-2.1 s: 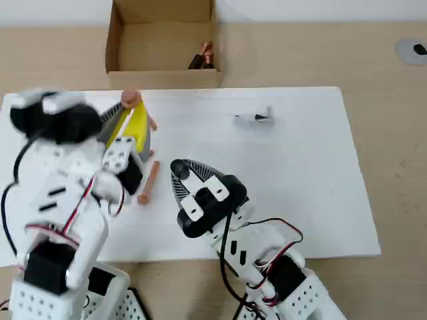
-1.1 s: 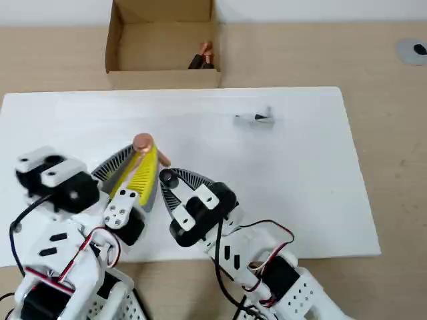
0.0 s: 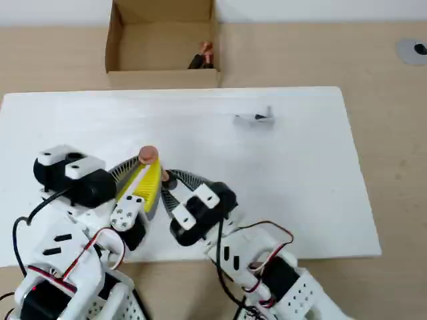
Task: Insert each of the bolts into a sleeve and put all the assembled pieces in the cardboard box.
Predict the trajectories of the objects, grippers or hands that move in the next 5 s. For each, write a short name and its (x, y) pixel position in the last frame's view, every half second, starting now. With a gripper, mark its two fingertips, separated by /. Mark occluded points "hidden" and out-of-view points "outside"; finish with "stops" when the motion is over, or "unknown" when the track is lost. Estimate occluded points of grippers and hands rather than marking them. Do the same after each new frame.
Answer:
copper-coloured bolt: (149, 157) (151, 159) (157, 166) (161, 168) (174, 171) (179, 130) (184, 89) (189, 48) hidden hidden hidden
black sleeve: (169, 179) (169, 179) (169, 180) (170, 180) (175, 177) (180, 137) (185, 96) (190, 56) hidden hidden hidden
left gripper: (141, 157)/(157, 160) (144, 159)/(159, 163) (150, 166)/(165, 170) (151, 168)/(168, 173) (153, 173)/(178, 182) (127, 174)/(152, 178) (100, 175)/(125, 175) (73, 176)/(99, 171) stops
right gripper: (162, 185)/(173, 171) (163, 185)/(173, 171) (163, 185)/(173, 171) (164, 185)/(175, 170) (169, 181)/(182, 166) (173, 140)/(187, 128) (176, 98)/(191, 89) (180, 57)/(195, 51) (183, 49)/(198, 44) (184, 43)/(198, 39) (190, 44)/(204, 41)

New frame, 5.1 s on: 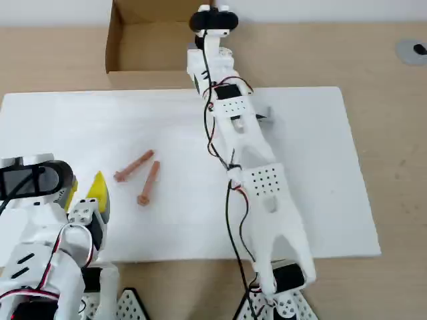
copper-coloured bolt: hidden hidden hidden hidden (168, 37) (184, 44) (195, 49) stops
black sleeve: hidden hidden hidden hidden (163, 47) (177, 53) (188, 57) stops
black sleeve: (261, 118) (261, 118) (261, 118) hidden hidden (261, 118) (261, 118) (261, 118) (260, 124) (247, 134) (217, 143)
left gripper: (74, 176)/(99, 171) (74, 176)/(99, 171) (75, 181)/(101, 177) (74, 178)/(99, 174) (73, 176)/(98, 171) (74, 165)/(100, 161) (74, 161)/(101, 157) (73, 166)/(100, 162) (71, 168)/(99, 165) stops
right gripper: (191, 44)/(206, 41) (193, 45)/(211, 41) (192, 45)/(211, 40) (211, 58)/(231, 55) (231, 71)/(252, 69) (243, 81)/(265, 77) (251, 94)/(273, 88) (259, 111)/(281, 104) (259, 125)/(278, 116) (243, 135)/(260, 123) (213, 144)/(231, 130)

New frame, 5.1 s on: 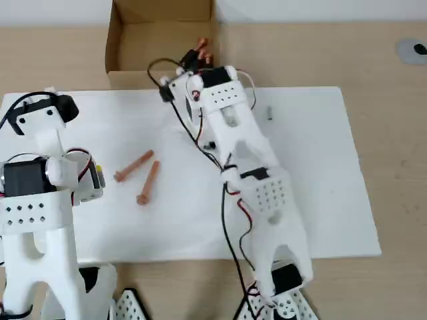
black sleeve: (211, 145) (240, 119) hidden hidden hidden hidden hidden hidden hidden (250, 127) hidden
right gripper: (207, 146)/(225, 131) (218, 133)/(239, 118) (237, 131)/(258, 116) (239, 134)/(260, 117) (242, 136)/(262, 120) (241, 136)/(258, 122) (241, 133)/(255, 122) (236, 129)/(247, 120) (219, 121)/(232, 112) (171, 170)/(184, 156) (196, 143)/(211, 129)

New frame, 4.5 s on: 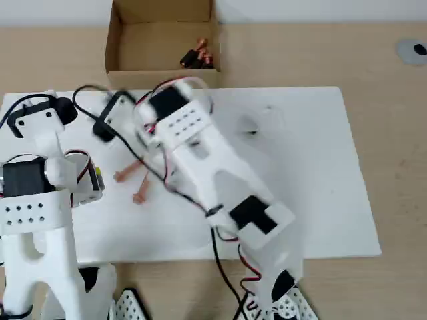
black sleeve: (250, 127) hidden hidden (248, 121) hidden hidden (246, 129) (257, 116) hidden hidden (264, 167)
copper-coloured bolt: (133, 167) (133, 167) (133, 167) (133, 167) (133, 167) (133, 167) (134, 167) (135, 167) (140, 172) stops
left gripper: (71, 171)/(99, 169) (69, 171)/(97, 169) (69, 171)/(97, 169) (69, 171)/(97, 169) (70, 171)/(98, 169) (62, 175)/(90, 171) (44, 181)/(70, 174) (41, 185)/(68, 178) stops
right gripper: (171, 170)/(184, 156) (196, 143)/(211, 129) (254, 108)/(271, 97) (273, 101)/(292, 91) (246, 125)/(264, 111) (239, 137)/(257, 123) (241, 133)/(255, 123) (253, 121)/(266, 111) (257, 138)/(272, 126) (256, 159)/(274, 146) (255, 157)/(274, 143)

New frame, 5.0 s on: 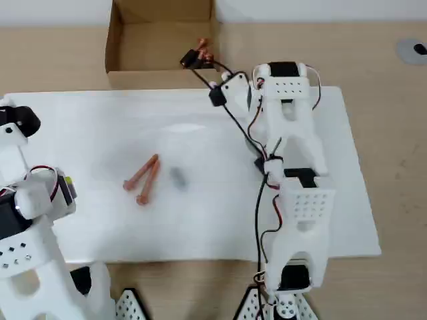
black sleeve: (264, 167) (264, 167) (264, 167) (264, 167) (264, 167) (265, 169) (266, 171) (269, 169) (274, 163) stops
left gripper: (41, 185)/(68, 178) (41, 185)/(68, 178) (48, 178)/(75, 172) (52, 173)/(79, 168) (52, 173)/(80, 168) (67, 170)/(95, 167) (92, 165)/(119, 164) (113, 166)/(140, 168) (127, 174)/(153, 178) (130, 172)/(155, 177) (141, 170)/(167, 177)
right gripper: (255, 157)/(274, 143) (282, 127)/(301, 113) (269, 158)/(288, 144) (257, 169)/(276, 155) (255, 172)/(274, 158) (257, 174)/(274, 161) (260, 175)/(274, 165) (264, 173)/(276, 164) (268, 167)/(280, 158) stops

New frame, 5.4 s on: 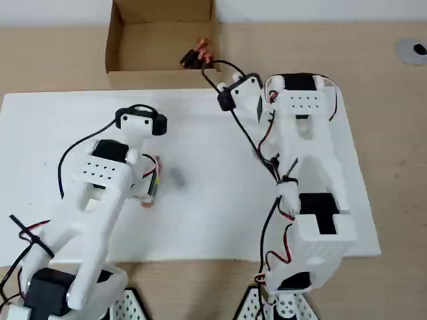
left gripper: (133, 176)/(158, 181) (143, 183)/(168, 190) (143, 191)/(167, 199) (147, 174)/(172, 180) (148, 180)/(172, 186) (152, 185)/(166, 190) (152, 172)/(162, 175) (141, 175)/(144, 185) (128, 171)/(132, 187) (115, 164)/(123, 185) (103, 156)/(113, 183)

